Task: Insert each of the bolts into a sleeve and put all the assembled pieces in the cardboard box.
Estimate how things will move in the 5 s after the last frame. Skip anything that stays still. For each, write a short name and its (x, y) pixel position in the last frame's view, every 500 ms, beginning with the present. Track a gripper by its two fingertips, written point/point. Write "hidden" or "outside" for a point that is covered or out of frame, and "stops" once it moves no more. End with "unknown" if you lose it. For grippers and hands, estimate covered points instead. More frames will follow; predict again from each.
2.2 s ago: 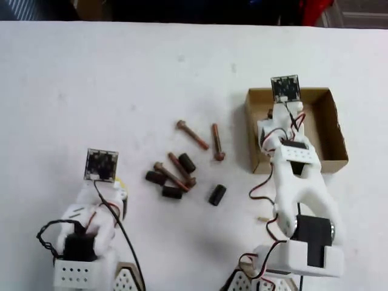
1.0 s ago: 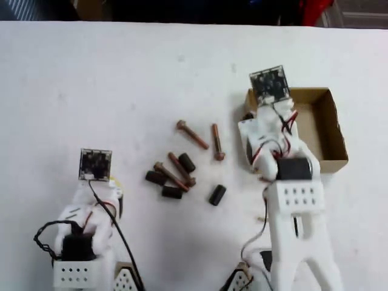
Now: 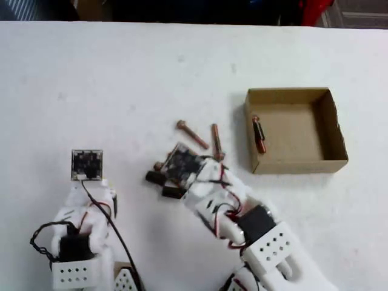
black sleeve: (172, 192) hidden hidden hidden hidden hidden hidden hidden hidden hidden (222, 153)
left gripper: (99, 181)/(104, 181) (96, 182)/(101, 182) (94, 182)/(99, 182) (89, 182)/(94, 182) (89, 182)/(94, 182) (89, 182)/(94, 182) (89, 182)/(94, 182) (89, 182)/(94, 182) (92, 182)/(97, 182) (89, 178)/(94, 178) (83, 173)/(88, 173)
right gripper: (176, 170)/(189, 156) (169, 191)/(179, 177) (167, 196)/(174, 180) (165, 199)/(170, 183) (169, 199)/(172, 184) (169, 195)/(172, 182) (164, 186)/(167, 173) (163, 174)/(167, 163) (186, 166)/(195, 157) (206, 162)/(217, 153) (215, 156)/(229, 148)

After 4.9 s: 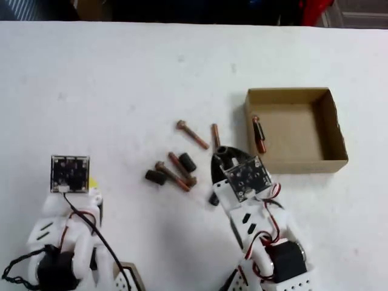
black sleeve: (222, 152) (222, 154) (234, 150) (236, 150) (242, 149) stops
left gripper: (83, 174)/(88, 174) (84, 168)/(89, 168) (121, 156)/(127, 157) (132, 149)/(146, 149) (139, 154)/(157, 149) (143, 160)/(160, 153) (151, 170)/(166, 162) (151, 170)/(166, 164) (152, 167)/(168, 165) (152, 164)/(170, 165) (155, 170)/(171, 166)
right gripper: (215, 156)/(229, 148) (215, 158)/(229, 150) (226, 152)/(241, 147) (228, 152)/(243, 147) (234, 149)/(249, 146) stops

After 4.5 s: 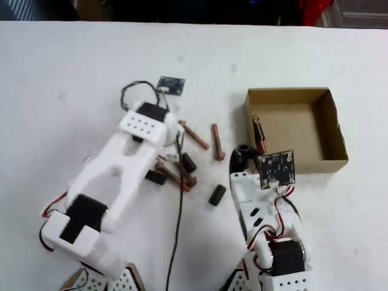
black sleeve: (244, 150) (244, 150) (244, 150) (244, 150) (242, 150) (237, 150) (232, 150) (219, 150) (199, 151) (179, 151) (173, 151)
copper bolt: (172, 176) (172, 176) (172, 176) (172, 177) (170, 172) (166, 155) (162, 137) (154, 118) (143, 100) (135, 101) (138, 112)
black sleeve: (156, 178) (156, 179) (155, 179) (155, 180) (154, 180) (150, 181) (147, 182) stops
left gripper: (152, 164)/(170, 165) (155, 170)/(171, 166) (157, 176)/(172, 166) (161, 175)/(172, 168) (163, 168)/(171, 164) (160, 150)/(169, 148) (157, 133)/(166, 132) (150, 114)/(159, 115) (139, 99)/(150, 101) (129, 101)/(144, 103) (132, 110)/(148, 112)
right gripper: (236, 150)/(250, 147) (236, 150)/(250, 147) (236, 150)/(250, 147) (236, 150)/(250, 147) (234, 150)/(249, 147) (229, 151)/(244, 147) (224, 151)/(238, 147) (211, 152)/(225, 146) (191, 154)/(204, 146) (171, 156)/(184, 146) (165, 155)/(179, 145)

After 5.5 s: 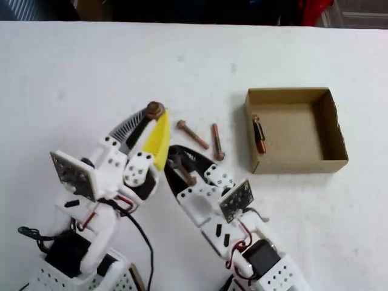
black sleeve: (173, 152) (173, 152) (173, 152) hidden hidden hidden hidden (171, 158) (177, 155) (182, 152) (192, 149)
copper bolt: (155, 111) (160, 116) (157, 119) (162, 128) (168, 142) (168, 149) (170, 152) (171, 155) (177, 152) (182, 149) (192, 146)
left gripper: (148, 109)/(166, 110) (153, 114)/(170, 116) (151, 117)/(168, 119) (155, 125)/(172, 129) (161, 140)/(177, 145) (161, 144)/(180, 150) (162, 139)/(188, 150) (162, 135)/(196, 150) (137, 145)/(160, 155) (111, 154)/(123, 159) (92, 162)/(95, 163)
right gripper: (166, 156)/(179, 146) (166, 156)/(179, 146) (166, 156)/(179, 146) (166, 156)/(179, 146) (165, 158)/(178, 149) (163, 160)/(177, 151) (163, 161)/(177, 151) (163, 161)/(177, 151) (169, 158)/(183, 148) (174, 155)/(189, 146) (184, 151)/(199, 143)

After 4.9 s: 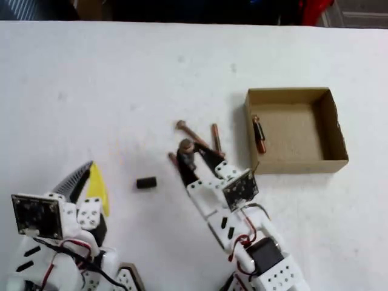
black sleeve: (187, 150) (214, 144) (240, 138) (264, 129) (266, 123) hidden hidden hidden (267, 120) hidden (264, 118)
copper bolt: (187, 147) (214, 141) (241, 136) (264, 127) (266, 122) hidden hidden hidden (268, 124) hidden (265, 123)
left gripper: (91, 161)/(94, 162) (94, 167)/(98, 168) (97, 172)/(102, 173) (102, 178)/(107, 178) (107, 184)/(112, 184) stops
right gripper: (179, 152)/(194, 144) (205, 145)/(221, 139) (232, 138)/(248, 134) (255, 129)/(271, 127) (262, 122)/(276, 120) (276, 117)/(289, 115) (272, 117)/(287, 115) (268, 117)/(285, 115) (266, 106)/(284, 104) (226, 103)/(243, 97) (196, 137)/(211, 127)

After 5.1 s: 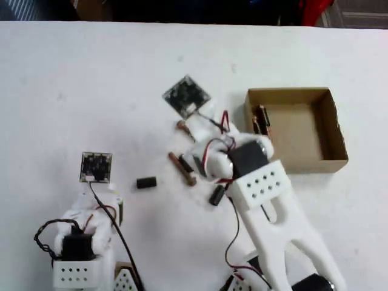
black sleeve: (187, 162) (187, 162) hidden hidden hidden hidden hidden hidden hidden (202, 146) (235, 151)
right gripper: (192, 145)/(206, 135) (189, 160)/(204, 149) (180, 164)/(194, 153) (179, 166)/(193, 154) (180, 167)/(192, 157) (178, 166)/(189, 159) (180, 160)/(190, 153) (182, 153)/(192, 146) (184, 144)/(194, 136) (196, 150)/(207, 142) (229, 154)/(241, 147)

